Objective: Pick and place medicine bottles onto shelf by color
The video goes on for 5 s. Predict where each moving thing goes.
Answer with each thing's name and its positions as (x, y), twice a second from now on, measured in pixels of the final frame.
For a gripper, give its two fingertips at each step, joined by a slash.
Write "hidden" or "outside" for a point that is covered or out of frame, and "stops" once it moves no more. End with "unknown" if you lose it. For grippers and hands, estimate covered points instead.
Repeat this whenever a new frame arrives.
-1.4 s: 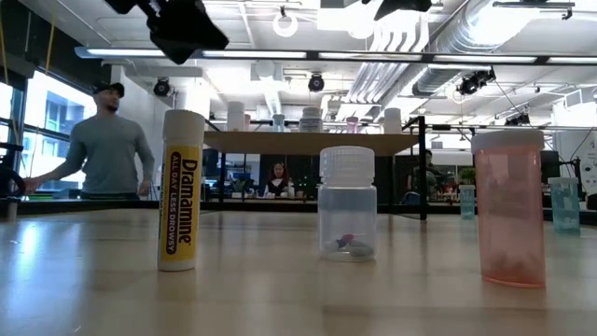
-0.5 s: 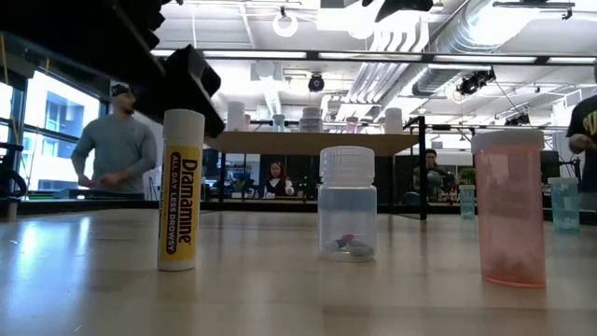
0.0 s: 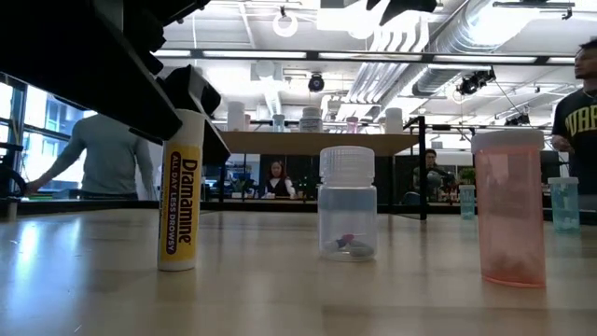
yellow and white Dramamine tube: (181, 190) (211, 174) (241, 157) (271, 141) (287, 103) (281, 87) (269, 85) (261, 74) (269, 86) (276, 105) (278, 113)
robot's left gripper: (224, 160)/(177, 135) (214, 153)/(192, 142) (222, 138)/(207, 127) (284, 109)/(282, 99) (295, 78)/(296, 72) (281, 72)/(283, 68) (269, 73)/(271, 70) (262, 60)/(265, 58) (272, 74)/(274, 72) (279, 103)/(281, 101) (281, 111)/(283, 109)
robot's right gripper: (370, 11)/(380, 26) (373, 13)/(384, 27) (375, 14)/(386, 28) (382, 17)/(392, 31) (383, 24)/(394, 36) (383, 30)/(395, 40) (386, 41)/(398, 50) (393, 53)/(405, 59) stops

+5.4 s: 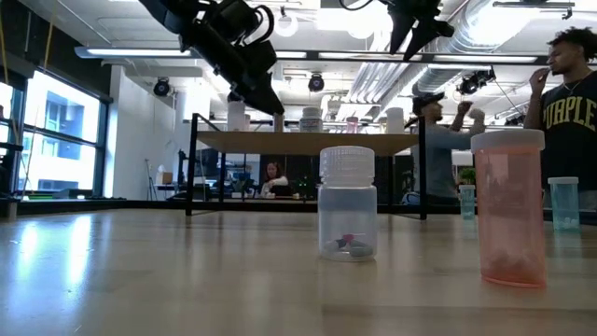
robot's left gripper: (278, 115)/(282, 113) (277, 115)/(284, 111) (269, 101)/(276, 96) (248, 73)/(252, 66) (227, 68)/(223, 51) (215, 56)/(208, 37) (215, 56)/(208, 36) (215, 56)/(208, 37) (215, 57)/(209, 38) stops
robot's right gripper: (392, 56)/(404, 62) (392, 56)/(404, 62) (392, 56)/(404, 62) (388, 49)/(399, 57) (398, 34)/(410, 43) (434, 66)/(449, 76) (411, 9)/(425, 41) outside outside outside/(466, 20) (535, 69)/(473, 108)

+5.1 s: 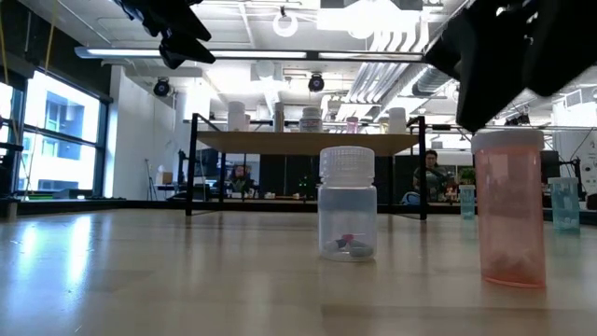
pink pill bottle with white cap: (510, 207) (510, 207) (447, 146) (383, 84) (330, 38) (322, 58) (338, 83) (354, 108) (370, 115) stops
robot's left gripper: (214, 61)/(210, 41) (214, 61)/(210, 41) (214, 61)/(210, 41) (214, 61)/(210, 42) (214, 64)/(211, 47) (214, 64)/(211, 47) (214, 64)/(211, 46) (214, 67)/(213, 52) stops
robot's right gripper: (537, 92)/(475, 125) (538, 148)/(486, 168) (527, 148)/(501, 163) outside/(437, 33) (327, 1)/(334, 19) (321, 39)/(326, 47) (327, 75)/(330, 81) (350, 98)/(354, 102) (365, 103)/(368, 108) stops

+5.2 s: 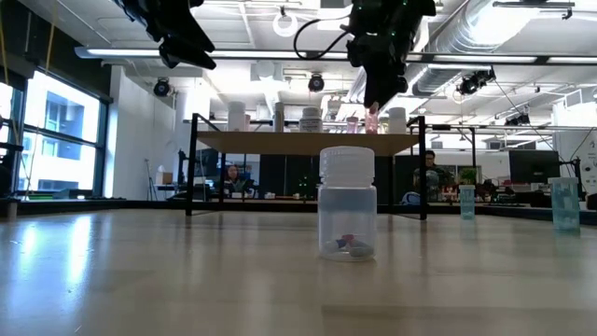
robot's left gripper: (215, 67)/(213, 52) (215, 67)/(213, 52) (215, 63)/(213, 46) (236, 27)/(227, 3) outside outside (318, 16)/outside (344, 85)/(316, 59) (352, 161)/(333, 155) (359, 160)/(340, 150) (363, 152)/(347, 140)
robot's right gripper: (367, 108)/(372, 114) (366, 107)/(372, 114) (353, 69)/(360, 76) (341, 30)/(350, 41) outside/(342, 15) outside/(339, 4) outside/(340, 6) stops

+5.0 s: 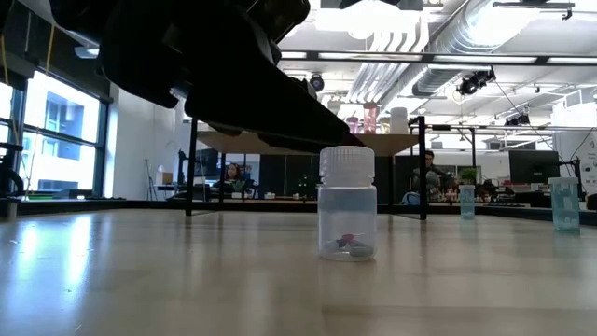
clear pill bottle with ribbed cap: (347, 203) (350, 203) (350, 203) (350, 203) (349, 203) (347, 203) (360, 132) (323, 84) (298, 43) (312, 76) (320, 104)
robot's left gripper: (363, 152)/(347, 140) (362, 154)/(348, 144) (364, 156)/(347, 142) (361, 196)/(345, 188) (370, 179)/(355, 166) (366, 177)/(357, 170) (372, 116)/(370, 105) (328, 76)/(332, 67) (298, 36)/(305, 31) (308, 66)/(318, 61) (322, 91)/(332, 89)
robot's right gripper: outside/(340, 8) outside/(341, 9) outside/(341, 9) outside/(341, 9) outside/(341, 9) outside/(342, 9) outside outside outside outside outside

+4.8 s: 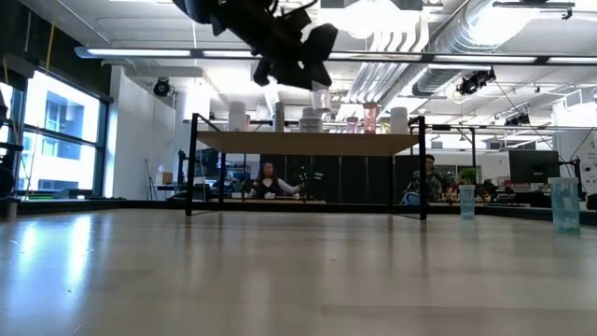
clear pill bottle with ribbed cap: (321, 97) (319, 115) stops
robot's left gripper: (318, 85)/(329, 82) (317, 104)/(328, 102) (315, 111)/(325, 109) (313, 115)/(323, 113) (311, 115)/(325, 113) (314, 111)/(331, 108) (317, 95)/(334, 91) (323, 78)/(337, 72) (317, 76)/(326, 62) (282, 78)/(291, 61) (272, 72)/(281, 54)
robot's right gripper: outside outside outside outside outside outside outside outside outside (454, 21)/(461, 30) (508, 56)/(521, 68)

